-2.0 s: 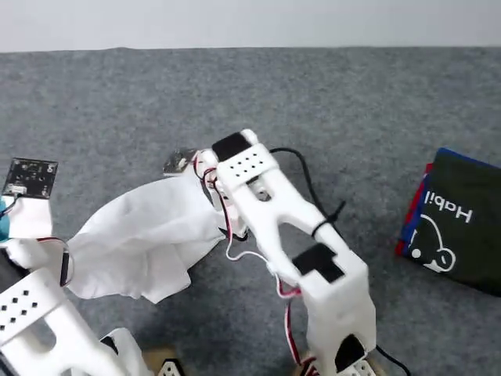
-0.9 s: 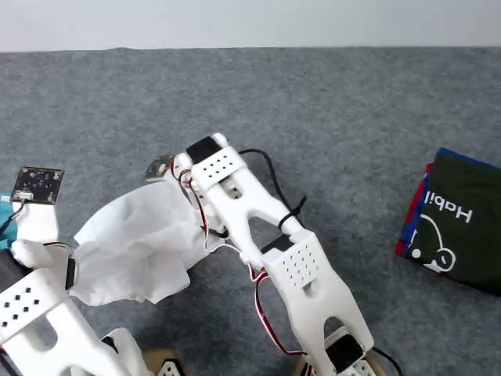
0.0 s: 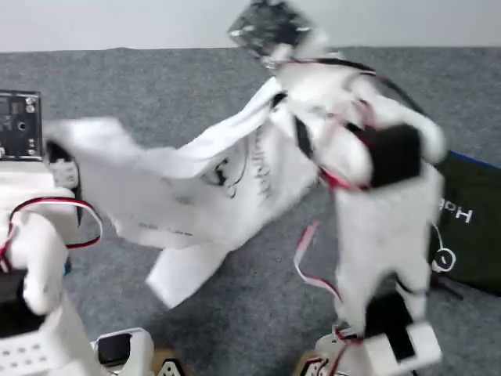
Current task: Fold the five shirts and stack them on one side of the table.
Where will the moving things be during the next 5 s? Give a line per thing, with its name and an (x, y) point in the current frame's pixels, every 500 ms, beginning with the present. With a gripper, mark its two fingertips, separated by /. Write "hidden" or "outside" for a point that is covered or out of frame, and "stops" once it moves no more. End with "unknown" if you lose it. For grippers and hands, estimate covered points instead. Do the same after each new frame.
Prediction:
white printed T-shirt: (192, 185) (182, 149) (182, 164) (202, 208) (224, 215) (226, 206) (227, 197) (229, 197) (230, 209) (232, 221) (233, 229)
left gripper: (41, 143)/(51, 140) (17, 70)/(30, 63) (0, 70)/(0, 64) (0, 125)/(0, 119) (95, 91)/(108, 91) (114, 94)/(125, 95) (133, 98)/(143, 99) (148, 121)/(157, 123) (159, 173)/(167, 176) (170, 226)/(177, 230) (174, 265)/(183, 272)
right gripper: (272, 102)/(282, 94) (356, 111)/(366, 105) (429, 114)/(443, 108) (474, 179)/(495, 172) (371, 188)/(380, 180) (355, 167)/(364, 160) (340, 146)/(348, 140) (332, 143)/(340, 138) (337, 167)/(345, 163) (342, 191)/(349, 187) (344, 206)/(354, 202)

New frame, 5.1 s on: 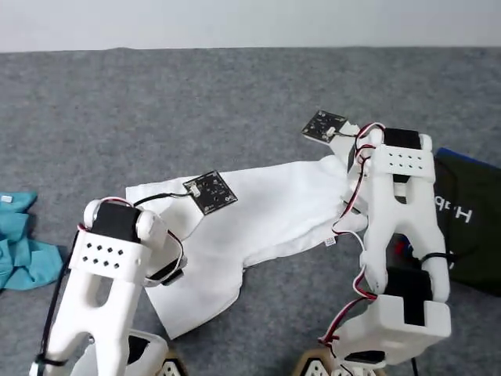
left gripper: (172, 269)/(183, 277) (160, 257)/(179, 270) (132, 222)/(153, 229) (130, 213)/(151, 218) (145, 213)/(164, 217) (146, 218)/(163, 222) (139, 211)/(157, 215) (98, 202)/(116, 203) (58, 194)/(77, 193) outside outside
right gripper: (344, 207)/(355, 202) (349, 197)/(368, 190) (319, 175)/(340, 168) (309, 164)/(328, 156) (309, 164)/(328, 157) (315, 175)/(334, 168) (324, 174)/(343, 168) (312, 172)/(331, 165) (291, 180)/(309, 172) (249, 228)/(262, 216) (207, 275)/(216, 259)

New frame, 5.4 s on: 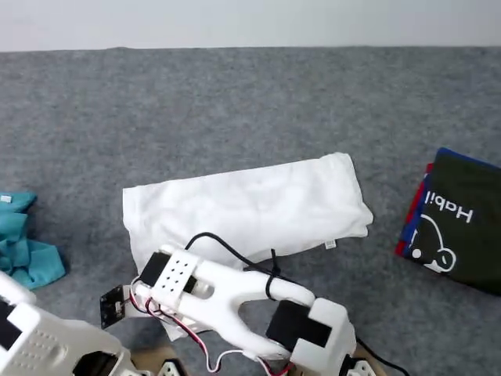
white printed T-shirt: (233, 229) (232, 233) (232, 233) (232, 233) (232, 233) (231, 236) (233, 234) (237, 230) (241, 226) (245, 222) (246, 222)
right gripper: (174, 313)/(179, 295) (169, 310)/(174, 291) (171, 327)/(177, 310) (174, 342)/(180, 324) (179, 342)/(182, 331) (177, 337)/(180, 329) (175, 311)/(178, 304) (180, 280)/(183, 273) (191, 254)/(194, 248) (201, 228)/(205, 223) (188, 223)/(194, 213)

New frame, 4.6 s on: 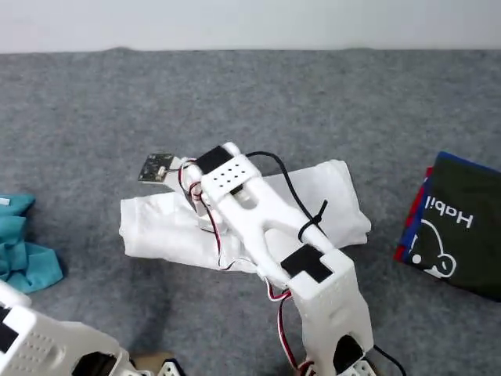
right gripper: (204, 223)/(207, 218) (184, 222)/(190, 211) (169, 229)/(175, 217) (189, 221)/(195, 211) (204, 233)/(211, 224) (211, 233)/(218, 225) (163, 234)/(170, 224) (147, 270)/(152, 260) (180, 244)/(186, 235) (199, 240)/(206, 232) (216, 242)/(223, 234)

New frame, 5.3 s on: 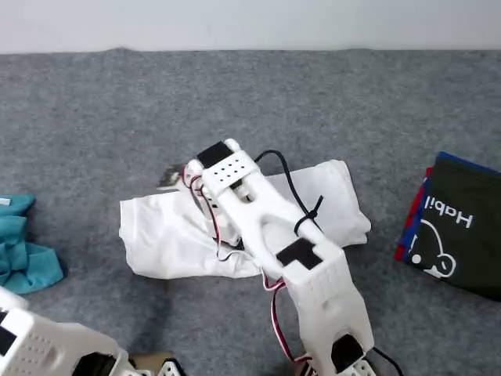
left gripper: outside outside outside outside outside (56, 205)/(74, 204) (106, 200)/(123, 202) (116, 199)/(133, 202) (116, 199)/(134, 202) (141, 198)/(158, 202) (215, 191)/(232, 198)
right gripper: (225, 244)/(233, 236) (204, 230)/(211, 222) (207, 258)/(214, 251) (221, 258)/(228, 250) (213, 233)/(221, 224) (304, 207)/(314, 201) (332, 217)/(345, 212) (347, 227)/(360, 222) (353, 227)/(367, 222) (361, 213)/(376, 209) (372, 201)/(389, 197)

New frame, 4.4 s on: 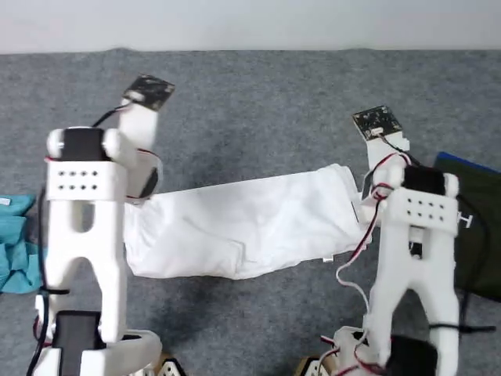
left gripper: (127, 199)/(144, 203) (199, 194)/(216, 201) (280, 180)/(296, 190) (300, 191)/(315, 201) (319, 202)/(333, 212) (299, 182)/(314, 191) (197, 128)/(215, 132) (87, 120)/(107, 118) (54, 138)/(74, 135) (50, 142)/(70, 138) (50, 142)/(70, 138)
right gripper: (359, 216)/(373, 212) (369, 202)/(387, 198) (382, 196)/(399, 193) (380, 198)/(397, 196) (377, 200)/(394, 200) (374, 199)/(391, 198) (360, 192)/(378, 190) (337, 187)/(358, 185) (327, 196)/(349, 194) (323, 201)/(346, 200) (323, 199)/(344, 198)

